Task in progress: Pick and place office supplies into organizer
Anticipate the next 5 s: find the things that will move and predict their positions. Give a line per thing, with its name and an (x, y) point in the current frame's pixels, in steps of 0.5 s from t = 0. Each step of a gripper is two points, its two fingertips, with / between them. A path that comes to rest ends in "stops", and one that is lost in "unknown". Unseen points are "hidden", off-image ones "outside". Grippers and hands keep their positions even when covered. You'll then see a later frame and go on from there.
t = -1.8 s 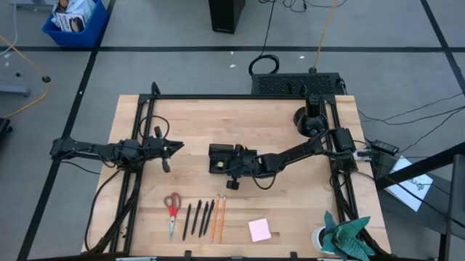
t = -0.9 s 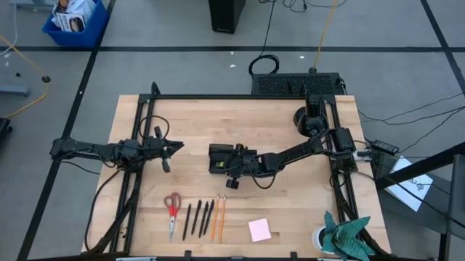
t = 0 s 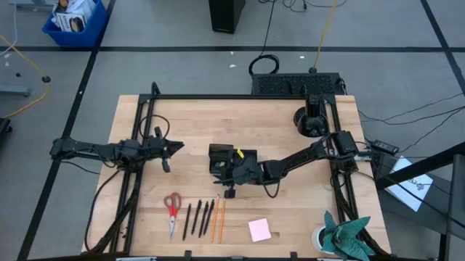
robot's left gripper: (184, 143)/(184, 145) (184, 143)/(184, 145) (185, 154)/(185, 155) (187, 165)/(187, 167) (190, 188)/(189, 190) (202, 211)/(202, 213) (209, 217)/(209, 219) (223, 215)/(224, 217) (225, 208)/(227, 209) (225, 209)/(227, 210) (222, 204)/(229, 209)
robot's right gripper: (213, 174)/(214, 169) (227, 179)/(227, 177) (248, 166)/(248, 166) (258, 151)/(258, 151) (258, 154)/(258, 154) (258, 155)/(258, 155) (258, 149)/(258, 149) stops

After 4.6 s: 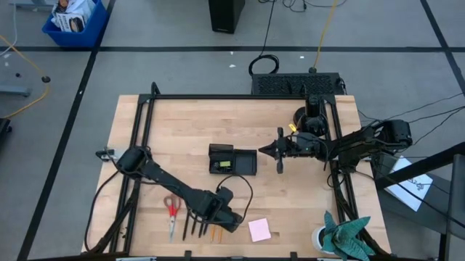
orange pencil: (222, 219) (222, 219) (222, 219) (223, 218) (226, 215) (229, 210) (228, 194) (224, 181) (217, 170) (208, 154) (209, 146)
robot's left gripper: (225, 209)/(226, 211) (222, 203)/(230, 208) (222, 203)/(229, 207) (223, 205)/(227, 208) (234, 206)/(235, 206) (243, 200)/(244, 201) (245, 185)/(245, 186) (248, 174)/(248, 176) (244, 161)/(244, 162) (210, 152)/(210, 154) (211, 143)/(211, 145)

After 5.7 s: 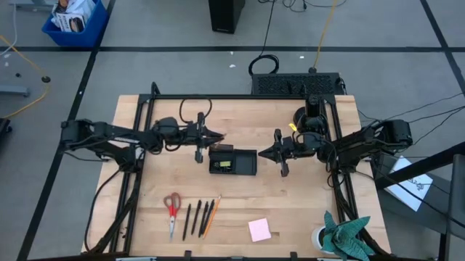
orange pencil: (219, 141) (223, 146) (224, 147) (225, 148) stops
robot's left gripper: (224, 136)/(224, 138) (229, 141)/(229, 142) (231, 143)/(231, 145) (231, 146)/(231, 147) (231, 146)/(231, 148) (233, 143)/(233, 150) (218, 146)/(220, 154) (208, 188)/(212, 195) (214, 203)/(219, 209) (217, 194)/(222, 200) (216, 197)/(221, 202)

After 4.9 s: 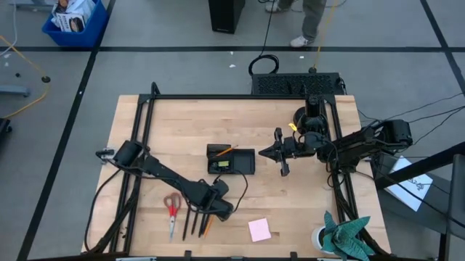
orange pencil: (212, 217) (212, 217) (209, 212) hidden hidden (205, 166) (204, 145) (202, 154) (203, 153) (214, 146) (220, 144)
black pen: (187, 222) (187, 222) (179, 219) stops
black pen: (196, 217) (196, 217) (187, 210) stops
black pen: (203, 219) (203, 219) (195, 210) stops
robot's left gripper: (216, 196)/(221, 202) (216, 198)/(220, 204) (221, 203)/(221, 203) (235, 206)/(235, 207) (231, 196)/(231, 196) (213, 161)/(213, 161) (212, 138)/(212, 139) (208, 154)/(208, 155) (205, 149)/(205, 149) (219, 140)/(219, 141) (227, 137)/(227, 138)

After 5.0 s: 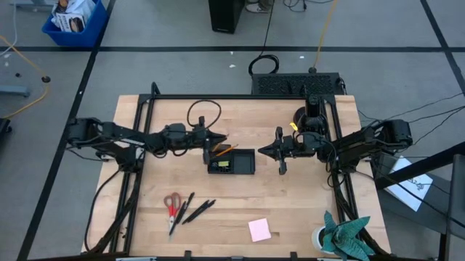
robot's left gripper: (227, 137)/(227, 138) (229, 142)/(229, 142) (230, 144)/(230, 146) (230, 143)/(231, 147) (229, 140)/(230, 148) (208, 174)/(209, 178) (195, 190)/(197, 193) (192, 190)/(196, 199) (187, 188)/(192, 197) (189, 189)/(194, 198) (200, 195)/(203, 205)

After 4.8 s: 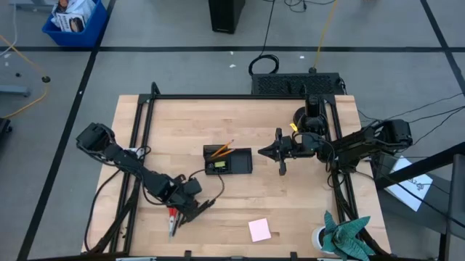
black pen: (185, 210) (185, 210) (184, 210) (183, 209) (194, 201) (203, 183) (206, 166) (206, 158) (210, 154) (217, 147) (219, 149)
robot's left gripper: (196, 194)/(199, 204) (190, 194)/(194, 203) (187, 199)/(191, 208) (194, 205)/(194, 206) (205, 196)/(205, 197) (216, 183)/(216, 184) (212, 163)/(212, 165) (207, 156)/(207, 158) (216, 150)/(216, 152) (221, 142)/(221, 144) (225, 145)/(225, 147)

